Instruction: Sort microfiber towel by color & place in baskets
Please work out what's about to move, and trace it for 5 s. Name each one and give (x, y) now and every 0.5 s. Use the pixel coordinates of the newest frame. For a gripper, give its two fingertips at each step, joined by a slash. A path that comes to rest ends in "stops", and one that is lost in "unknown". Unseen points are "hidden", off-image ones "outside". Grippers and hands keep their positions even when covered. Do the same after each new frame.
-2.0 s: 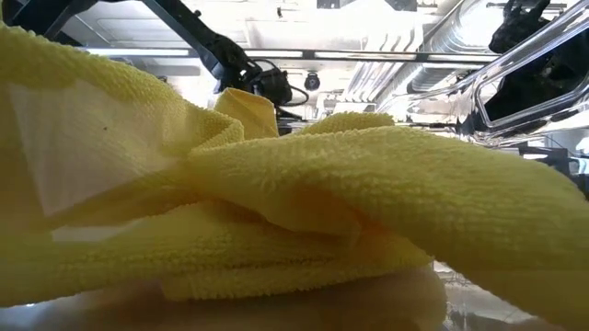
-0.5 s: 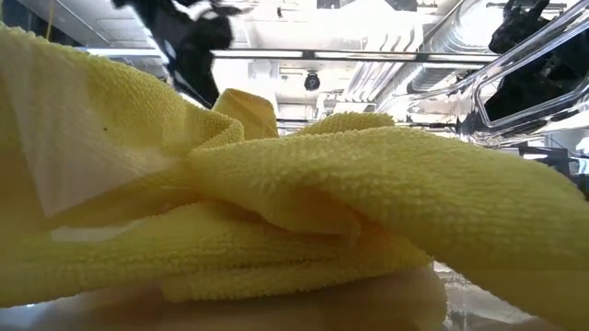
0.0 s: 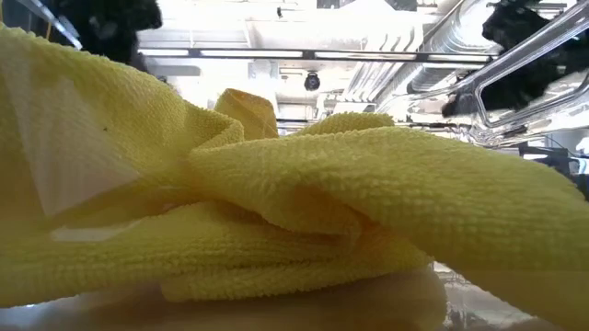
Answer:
yellow microfiber towel: hidden hidden hidden hidden hidden (448, 125) (397, 65) (327, 34) (202, 17) (197, 43) (210, 60)
left gripper: (120, 92)/(153, 88) (97, 87)/(133, 85) (97, 81)/(133, 78) (97, 81)/(133, 78) (97, 81)/(133, 78) (97, 81)/(133, 78) (97, 82)/(133, 79) (97, 86)/(133, 83) stops
right gripper: (442, 110)/(449, 116) (427, 99)/(445, 101) (444, 147)/(479, 149) (447, 168)/(469, 168) (450, 166)/(462, 166) (447, 75)/(457, 75) (425, 2)/(435, 2) outside outside outside outside

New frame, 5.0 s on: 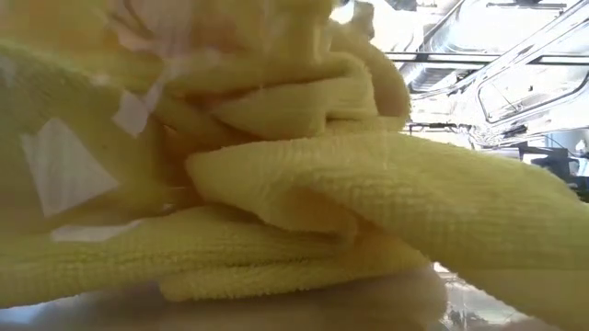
yellow microfiber towel: (212, 60) (187, 69) (175, 73) (179, 78) (173, 84) (171, 98) (173, 88) (173, 84) (166, 94) (165, 101) (161, 101)
right gripper: outside (220, 27)/(235, 27) (215, 51)/(237, 52) (209, 57)/(251, 62) (219, 84)/(259, 90) (222, 114)/(249, 115) (210, 84)/(238, 87) (197, 74)/(228, 78) (181, 104)/(221, 106) (178, 109)/(228, 111) (286, 44)/(309, 67)

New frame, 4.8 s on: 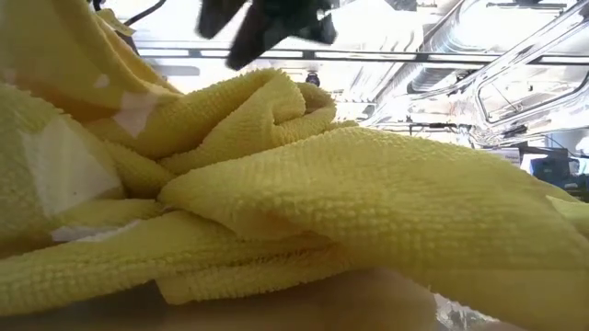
teal microfiber towel: hidden hidden hidden hidden hidden (567, 75) (430, 90) (314, 82) hidden hidden hidden
right gripper: (204, 37)/(234, 69) (449, 57)/(458, 63) outside outside outside outside (399, 17)/(408, 18) (333, 23)/(341, 25) (316, 82)/(325, 83) (317, 136)/(328, 138) (318, 150)/(332, 150)

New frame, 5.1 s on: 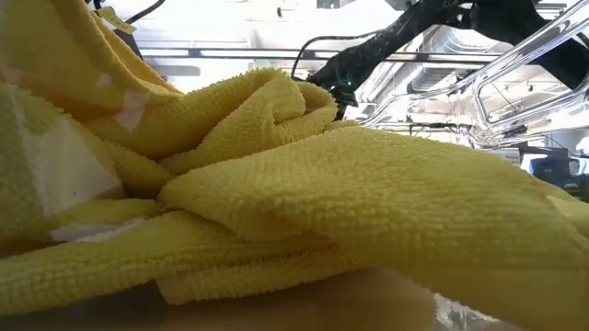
left gripper: (97, 86)/(133, 84) (97, 86)/(133, 84) (97, 86)/(133, 84) (97, 86)/(133, 84) (97, 86)/(133, 84) (97, 86)/(133, 84) (97, 86)/(133, 84) (82, 73)/(119, 69) (74, 64)/(110, 60) outside outside
right gripper: (318, 152)/(333, 152) (311, 133)/(329, 136) (311, 135)/(328, 137) (314, 142)/(329, 143) (318, 145)/(331, 147) (313, 127)/(329, 129) (364, 129)/(379, 132) (423, 139)/(436, 146) (459, 144)/(470, 153) stops

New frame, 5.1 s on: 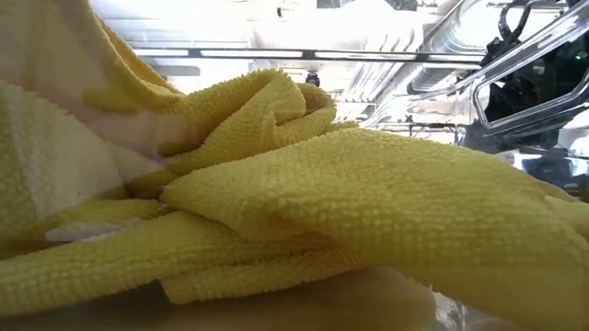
yellow microfiber towel: hidden hidden hidden hidden (221, 17) (346, 44) (400, 79) (419, 94) stops
left gripper: outside outside outside outside outside outside (347, 60)/(362, 59) (321, 88)/(343, 85) (271, 91)/(288, 89) (220, 94)/(233, 92) (130, 74)/(149, 73)

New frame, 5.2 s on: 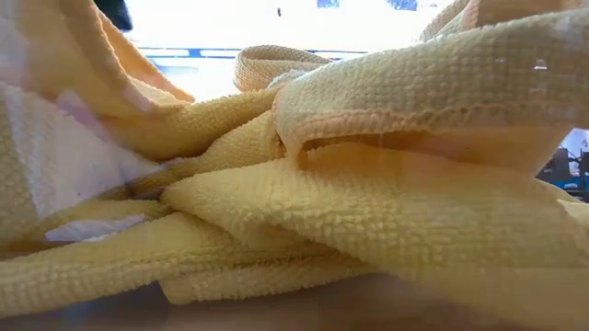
right gripper: (460, 143)/(471, 152) (456, 133)/(469, 140) (390, 106)/(409, 110) (345, 108)/(368, 110) (332, 103)/(352, 105) (333, 85)/(346, 86) (314, 53)/(323, 56) (300, 47)/(308, 50) (315, 100)/(326, 102) (300, 120)/(313, 122) (284, 141)/(298, 143)

